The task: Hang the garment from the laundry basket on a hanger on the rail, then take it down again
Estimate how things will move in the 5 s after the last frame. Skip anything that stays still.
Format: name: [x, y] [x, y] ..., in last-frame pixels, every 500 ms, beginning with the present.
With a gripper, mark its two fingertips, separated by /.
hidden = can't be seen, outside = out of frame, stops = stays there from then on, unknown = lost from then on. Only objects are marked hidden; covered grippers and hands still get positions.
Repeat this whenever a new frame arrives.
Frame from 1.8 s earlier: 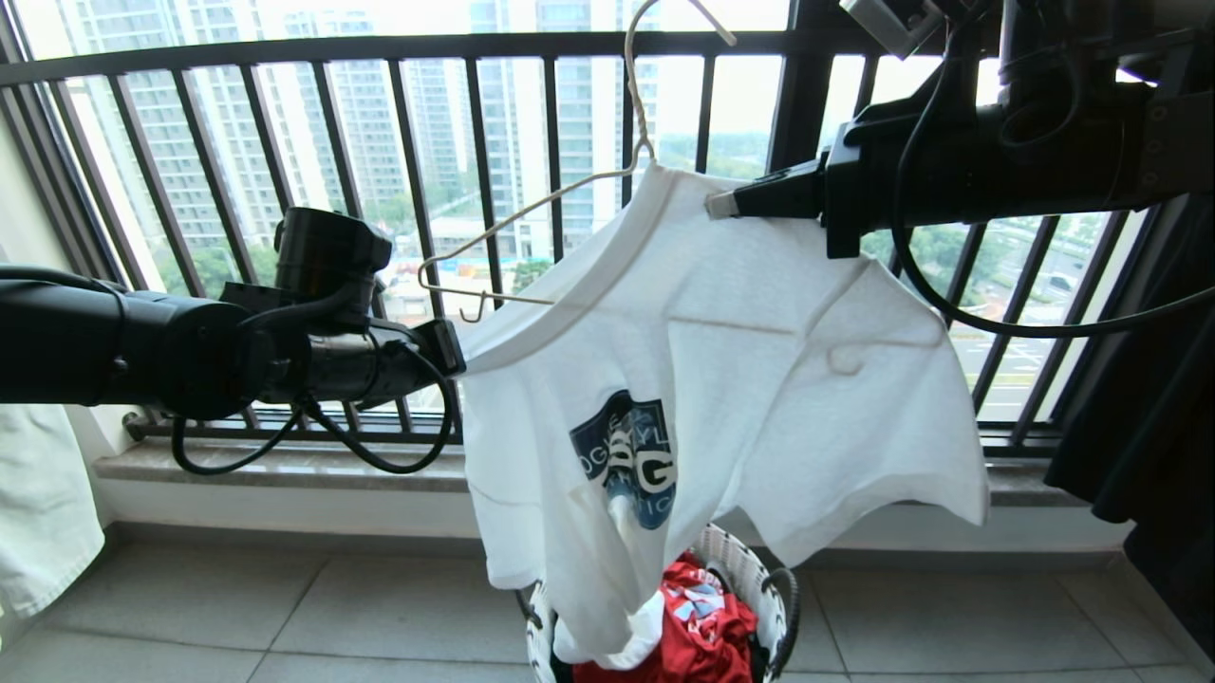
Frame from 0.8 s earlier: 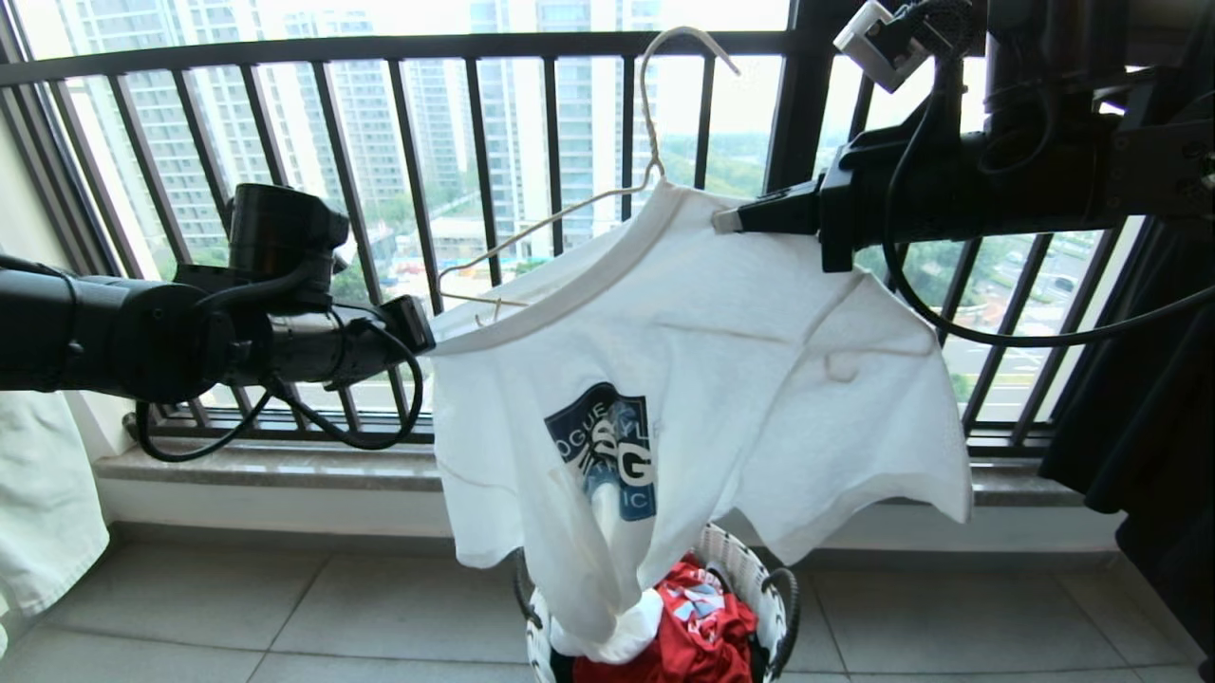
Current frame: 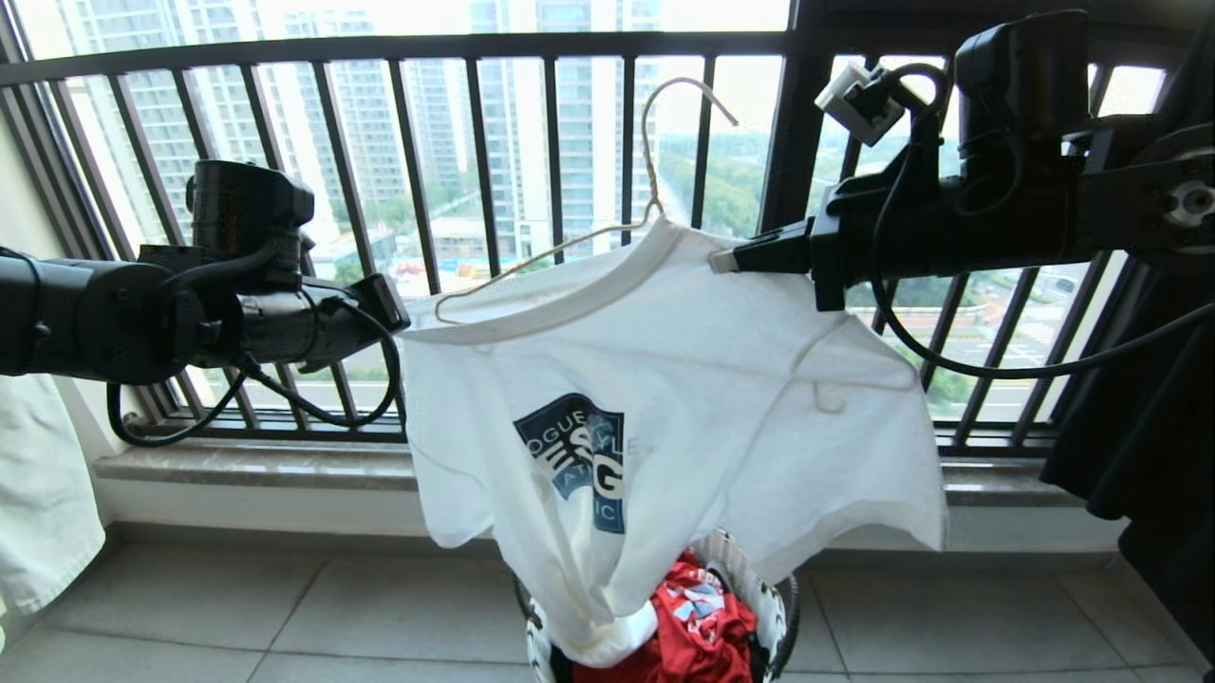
white printed T-shirt: [657, 419] [641, 442] [630, 457] [625, 462] [626, 468] [642, 474] [648, 472] [641, 469] [627, 460] stops
thin beige wire hanger: [668, 285] [641, 323] [624, 349] [623, 358] [625, 366] [636, 369] [640, 367] [632, 362] [615, 351] [604, 341] [599, 334]
robot's left gripper: [394, 324]/[397, 323] [394, 323]/[396, 322] [406, 321]/[409, 320] [416, 333]/[419, 332] [427, 294]/[430, 292] [476, 283]/[479, 282] [510, 278]/[513, 277] [548, 249]/[552, 247] [561, 230]/[564, 228] [561, 224]/[565, 223] [539, 239]/[543, 238]
robot's right gripper: [725, 260]/[726, 259] [702, 295]/[703, 294] [653, 340]/[654, 338] [657, 337]/[658, 335] [672, 346]/[673, 345] [672, 339]/[673, 338] [678, 342]/[680, 341] [657, 341]/[659, 340] [640, 322]/[642, 321] [629, 317]/[630, 317] [623, 309]/[624, 308]

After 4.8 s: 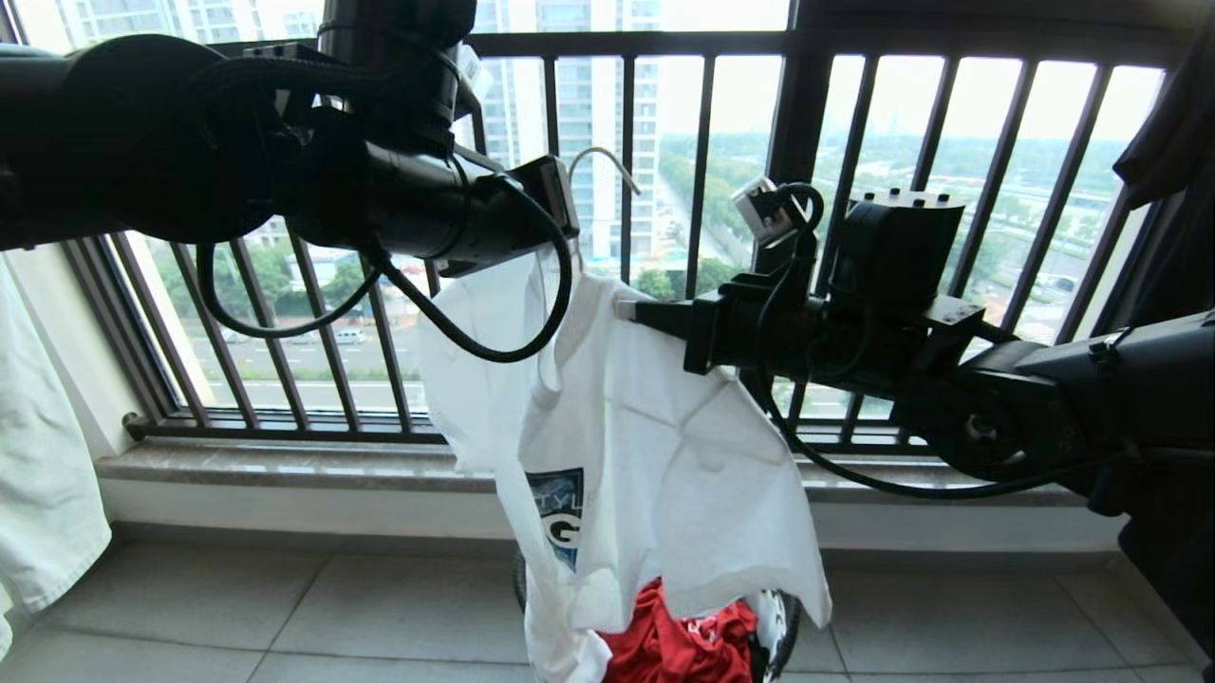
thin beige wire hanger: [602, 336] [595, 331] [588, 327] [587, 328] [587, 330] [587, 331] [585, 337] [581, 341] stops
robot's left gripper: [557, 231]/[560, 230] [554, 252]/[558, 251] [562, 243]/[566, 242] [543, 248]/[581, 238] [498, 267]/[583, 246] [416, 231]/[440, 225] [329, 210]/[332, 210] [379, 240]/[380, 241] [426, 253]/[428, 256] [434, 260]/[444, 286] [451, 286]/[456, 329]

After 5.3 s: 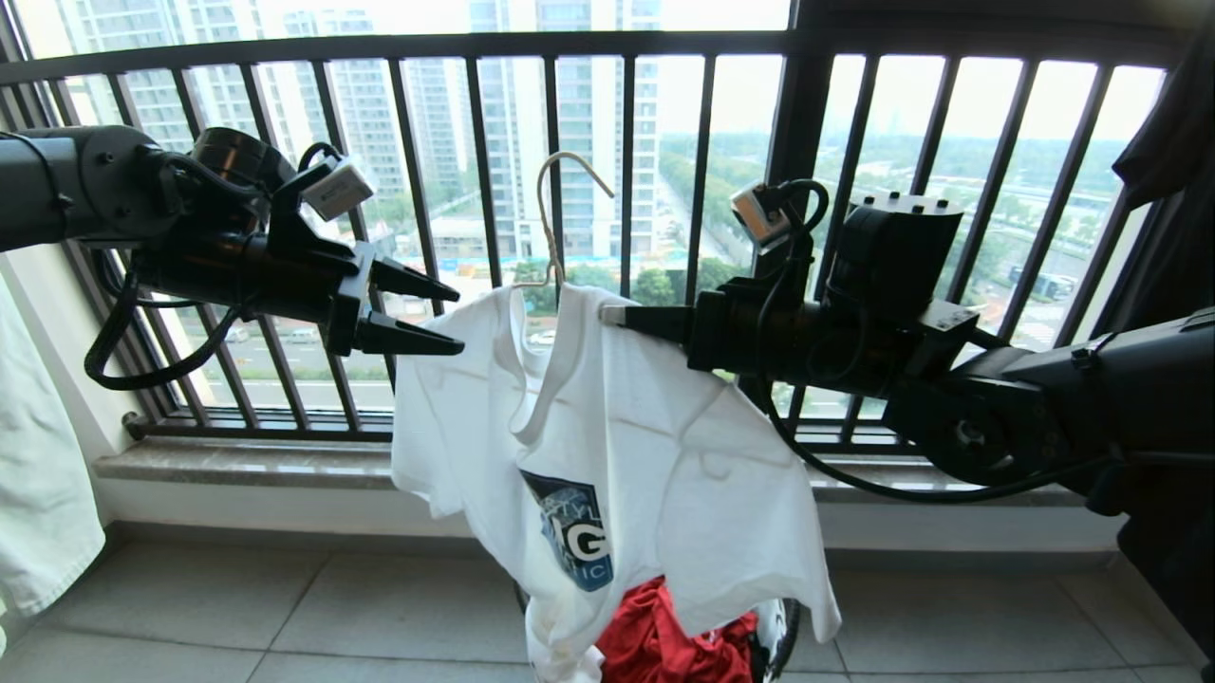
white printed T-shirt: [609, 471] [601, 479] [600, 482] [599, 483] [598, 483] [599, 483] [595, 500] [589, 494] [578, 461] [523, 432] [435, 411]
thin beige wire hanger: [575, 345] [566, 354] [564, 356] [562, 359] [561, 361] [561, 361] [564, 376] [562, 361] [554, 315] [499, 277] [405, 235]
robot's left gripper: [457, 294]/[461, 344] [480, 298]/[484, 353] [501, 330]/[506, 385] [506, 341]/[510, 387] [509, 357]/[510, 366] [509, 354]/[510, 363] [507, 349]/[508, 358] [502, 346]/[503, 354] [497, 314]/[500, 320] [445, 286]/[449, 290] [347, 259]/[352, 261]
robot's right gripper: [607, 319]/[608, 319] [600, 328]/[601, 328] [598, 330]/[600, 330] [598, 331]/[599, 331] [597, 331]/[598, 331] [598, 330]/[599, 330] [586, 336]/[606, 335] [602, 309]/[634, 312] [636, 282]/[657, 286] [661, 251]/[662, 251] [650, 232]/[651, 232]

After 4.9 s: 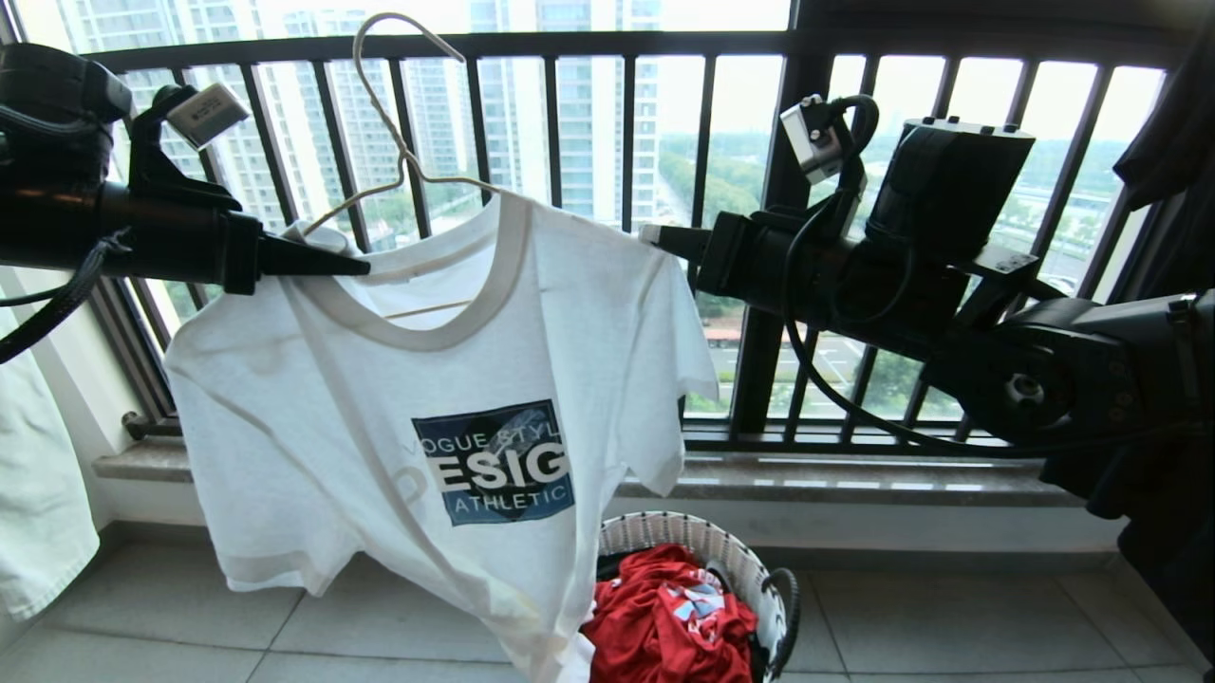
white printed T-shirt: [452, 414] [327, 400] [247, 421] [243, 427] [240, 432] [237, 436] [237, 434] [231, 421] [228, 424] [229, 428] [231, 404]
thin beige wire hanger: [421, 243] [302, 189] [224, 180] [236, 196] [247, 211] [253, 222] [238, 215] [219, 198] [205, 213] [172, 221] [133, 191]
robot's left gripper: [361, 263]/[366, 265] [239, 211]/[247, 210] [147, 168]/[152, 164] [151, 176]/[155, 170] [220, 209]/[229, 206] [229, 218]/[239, 215] [214, 209]/[223, 206] [179, 194]/[189, 191] [157, 202]/[167, 200] [93, 219]/[103, 216] [19, 178]/[28, 175]
robot's right gripper: [649, 239]/[650, 240] [670, 205]/[671, 206] [747, 258]/[748, 258] [781, 262]/[783, 262] [790, 287]/[792, 287] [809, 294]/[811, 294] [825, 286]/[827, 286] [875, 273]/[877, 273] [985, 243]/[987, 244] [1129, 205]/[1132, 205] [1195, 187]/[1198, 187]

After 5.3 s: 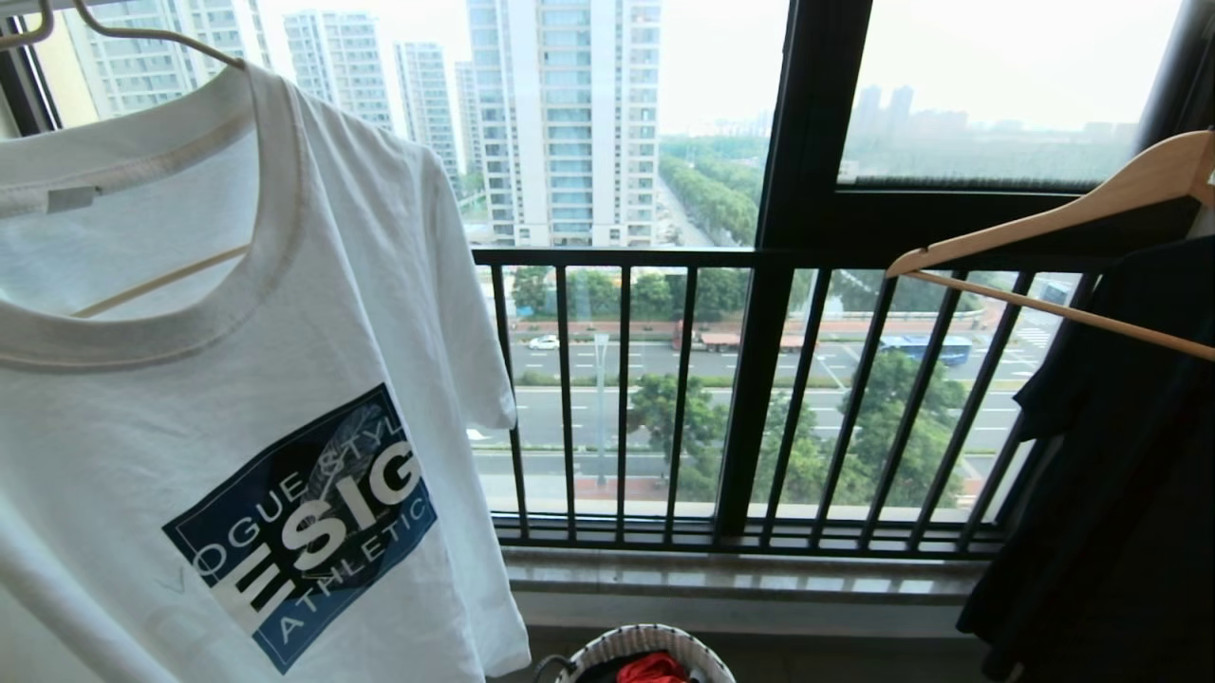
white printed T-shirt: [228, 391] [228, 389] [228, 385] [229, 387] [247, 385] [287, 408] [327, 428] [363, 436] [402, 436] [513, 444] [540, 447]
thin beige wire hanger: [110, 175] [107, 173] [104, 167] [111, 172] [129, 169] [229, 216] [322, 257] [374, 262] [465, 262] [549, 249] [571, 248]
robot's left gripper: outside outside outside outside outside [99, 202]/[105, 198] [238, 239]/[242, 234] [337, 229]/[345, 223] [453, 247]/[465, 243] [546, 245]/[559, 243] [569, 284]/[582, 283]
robot's right gripper: [1210, 183]/[1213, 184] outside outside outside [1213, 186]/outside [1194, 191]/[1197, 191] [1181, 194]/[1184, 194] [1174, 187]/[1176, 187] [1156, 193]/[1159, 193] [1145, 201]/[1148, 201] [1143, 205]/[1145, 205]

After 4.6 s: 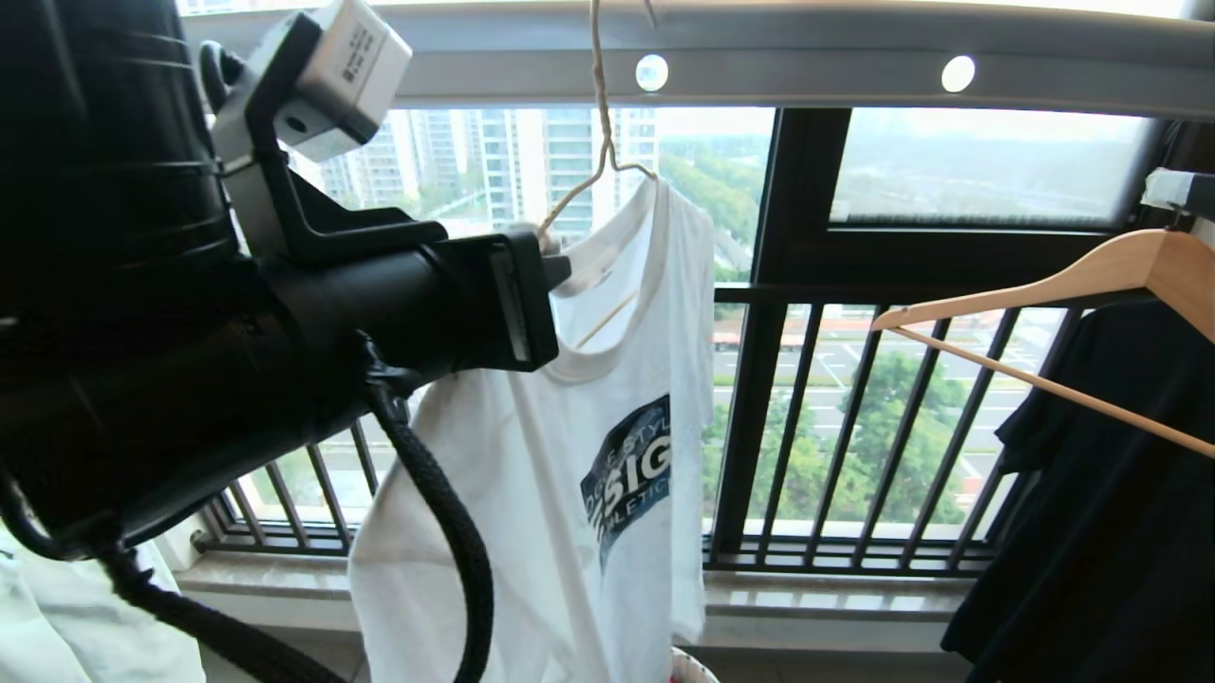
white printed T-shirt: [535, 446] [541, 447] [546, 449] [552, 452] [561, 457] [563, 455] [567, 458] [578, 465] [590, 480] [579, 483] [579, 480]
thin beige wire hanger: [566, 247] [572, 248] [578, 249] [584, 256] [587, 266] [580, 267] [584, 275] [603, 288] [620, 304] stops
robot's left gripper: [555, 254]/[567, 253] [571, 287]/[584, 287] [568, 276]/[580, 276] [570, 272]/[582, 272] [568, 286]/[579, 286] [572, 263]/[583, 263] [566, 276]/[576, 277] [547, 276]/[600, 281] [477, 227]/[597, 231] [241, 264]/[307, 267] outside
robot's right gripper: [1145, 201]/[1148, 201] [1142, 205]/[1145, 205] [1132, 214]/[1135, 213] [1133, 214]/[1136, 214] [1133, 213]/[1135, 213] [1133, 213]/[1135, 213] [1133, 213]/[1135, 213] [1131, 212]/[1134, 212] [1134, 210]/[1136, 210] [1122, 229]/[1124, 228] [1208, 221]/[1210, 221]

